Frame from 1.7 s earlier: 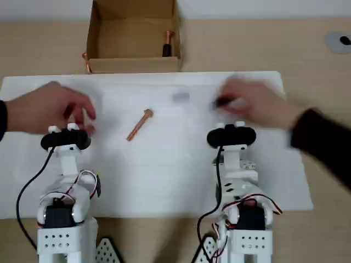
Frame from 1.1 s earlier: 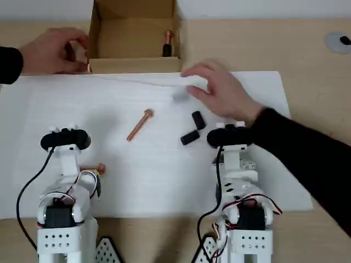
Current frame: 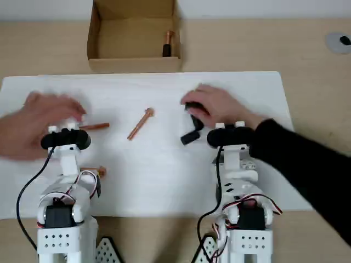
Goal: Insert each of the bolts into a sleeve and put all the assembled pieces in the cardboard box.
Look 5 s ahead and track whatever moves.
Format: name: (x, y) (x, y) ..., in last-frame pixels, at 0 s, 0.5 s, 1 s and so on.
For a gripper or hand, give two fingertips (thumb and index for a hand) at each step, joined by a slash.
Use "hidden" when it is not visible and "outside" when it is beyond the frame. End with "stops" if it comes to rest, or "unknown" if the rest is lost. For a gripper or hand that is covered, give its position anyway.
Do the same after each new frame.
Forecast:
copper bolt: (90, 171) (96, 148) (99, 132) stops
left gripper: (88, 174)/(95, 175) (88, 174)/(95, 175) (88, 174)/(95, 175) (88, 174)/(95, 175) (88, 174)/(95, 175) (88, 174)/(95, 175) (88, 174)/(95, 175) (85, 171)/(92, 171) (83, 164)/(91, 165) (88, 135)/(103, 138) (107, 124)/(124, 128)
right gripper: (213, 162)/(221, 159) (213, 162)/(221, 159) (213, 162)/(221, 159) (213, 162)/(221, 159) (213, 162)/(221, 159) (213, 162)/(221, 159) (213, 162)/(221, 159) (213, 161)/(221, 159) (214, 159)/(222, 156) (222, 146)/(230, 142) (239, 154)/(247, 150)
hand on the left: (63, 142)/(84, 113) (76, 152)/(95, 119) outside outside outside outside outside outside outside outside outside
hand on the right: (189, 110)/(182, 102) (270, 164)/(265, 146) outside outside outside outside outside outside outside outside outside

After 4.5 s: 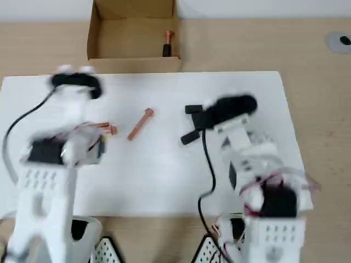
copper bolt: (140, 124) (140, 124) (140, 124) (140, 124) (140, 124) (140, 125) (140, 126) (127, 114) (98, 129) (70, 143) (53, 152)
left gripper: (88, 135)/(103, 138) (107, 124)/(124, 128) (126, 114)/(144, 118) (135, 109)/(153, 114) (137, 107)/(155, 113) (140, 111)/(154, 115) (142, 117)/(149, 121) (129, 99)/(138, 100) (97, 116)/(106, 116) (65, 133)/(74, 132) (46, 144)/(55, 141)
right gripper: (222, 146)/(230, 142) (239, 154)/(247, 150) (255, 161)/(264, 158) (261, 166)/(270, 163) (260, 168)/(269, 165) (260, 168)/(269, 165) (260, 168)/(269, 165) (252, 172)/(261, 169) (229, 158)/(240, 151) (205, 144)/(220, 133) (192, 136)/(205, 122)

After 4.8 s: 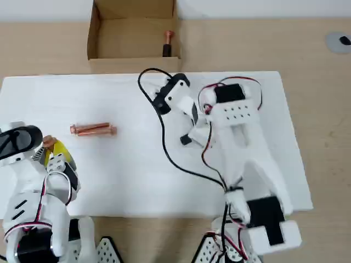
copper bolt: (98, 131) (98, 131) (98, 131) (98, 131) (98, 131) (100, 131) (110, 131) (120, 131) stops
copper bolt: (90, 128) (90, 128) (90, 128) (90, 128) (90, 128) (92, 128) (102, 127) (112, 127) stops
black sleeve: (190, 138) (189, 138) (189, 138) (188, 135) (190, 140) (191, 139) (202, 141) (212, 143) (214, 143) (217, 143) (218, 144)
black sleeve: (197, 122) hidden hidden hidden hidden hidden hidden hidden (202, 113) (201, 111) (200, 112)
black sleeve: hidden hidden hidden hidden hidden hidden hidden hidden hidden (262, 83) (274, 72)
thin white foam sheet: (118, 147) (118, 147) (118, 147) (118, 147) (118, 147) (120, 147) (130, 147) (141, 146) stops
right gripper: (191, 136)/(207, 123) (192, 137)/(203, 120) (193, 138)/(198, 117) (191, 135)/(193, 113) (191, 137)/(193, 114) (194, 136)/(195, 114) (205, 138)/(206, 116) (216, 140)/(217, 118) (218, 142)/(220, 120) (224, 146)/(225, 123) (223, 150)/(224, 127)

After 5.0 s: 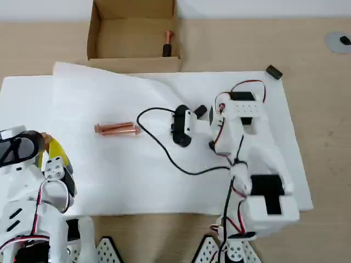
copper bolt: (121, 130) (123, 131) (126, 131) (130, 130) stops
copper bolt: (114, 127) (115, 127) (118, 127) (122, 127) stops
black sleeve: (218, 144) (216, 132) (221, 136) (224, 131) (224, 142) (224, 145) (224, 148) (223, 151) hidden hidden hidden
black sleeve: (200, 112) (201, 111) hidden (211, 115) hidden (208, 115) stops
black sleeve: (274, 72) (288, 59) (299, 39) (305, 27) (308, 24) (305, 29) (301, 37) (295, 48) (288, 61) (281, 73) (281, 73)
thin white foam sheet: (143, 146) (144, 146) (147, 146) (150, 145) stops
right gripper: (223, 150)/(224, 127) (219, 139)/(221, 123) (223, 141)/(226, 124) (228, 137)/(229, 124) (226, 147)/(228, 135) (225, 150)/(227, 139) (224, 153)/(226, 143) (226, 149)/(229, 139) (232, 133)/(237, 125) (237, 117)/(246, 110) (241, 115)/(250, 111)

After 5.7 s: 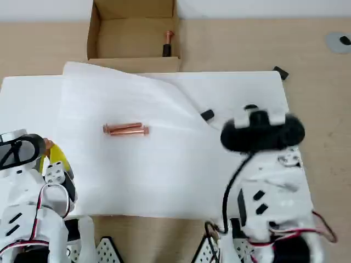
copper bolt: (50, 156) (50, 156) (50, 156) (70, 141) (99, 128) (114, 128) (120, 132) (124, 134) (125, 135) (119, 129) (117, 127)
black sleeve: (251, 110) (232, 110) (185, 118) (146, 135) (135, 147) (135, 150) stops
left gripper: (44, 147)/(53, 144) (44, 147)/(53, 144) (43, 147)/(52, 144) (62, 132)/(72, 130) (89, 117)/(100, 115) (102, 117)/(114, 115) (107, 120)/(119, 118) (112, 122)/(123, 121) (113, 123)/(125, 122) (106, 117)/(118, 115) (104, 114)/(115, 113)
right gripper: (245, 113)/(257, 113) (225, 112)/(238, 111) (178, 120)/(191, 116) (140, 138)/(152, 131) (129, 151)/(141, 142) (129, 154)/(141, 144) stops

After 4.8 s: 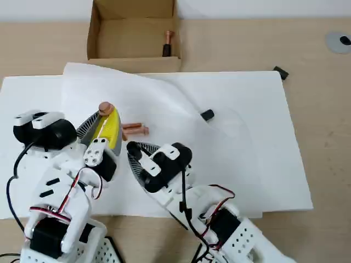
copper bolt: (115, 125) (119, 129) (124, 133) (130, 135) (124, 131) (125, 130) (127, 130) (130, 135) (135, 143) (140, 149) (143, 151)
black sleeve: (134, 150) (135, 150) (135, 151) (136, 152) (136, 150) (136, 151) (136, 152) (139, 153) (142, 155) (145, 156) (146, 156)
left gripper: (102, 113)/(114, 111) (107, 117)/(118, 115) (112, 121)/(124, 119) (118, 123)/(130, 122) (112, 118)/(123, 117) (113, 117)/(124, 116) (115, 117)/(126, 116) (119, 123)/(130, 123) (126, 134)/(137, 133) (122, 138)/(137, 138) (105, 132)/(127, 134)
right gripper: (128, 154)/(140, 145) (129, 154)/(141, 145) (129, 155)/(141, 145) (130, 155)/(142, 145) (130, 154)/(142, 145) (130, 155)/(142, 145) (130, 155)/(142, 145) (132, 154)/(143, 144) (134, 151)/(145, 142) (135, 149)/(146, 140) (135, 149)/(147, 140)

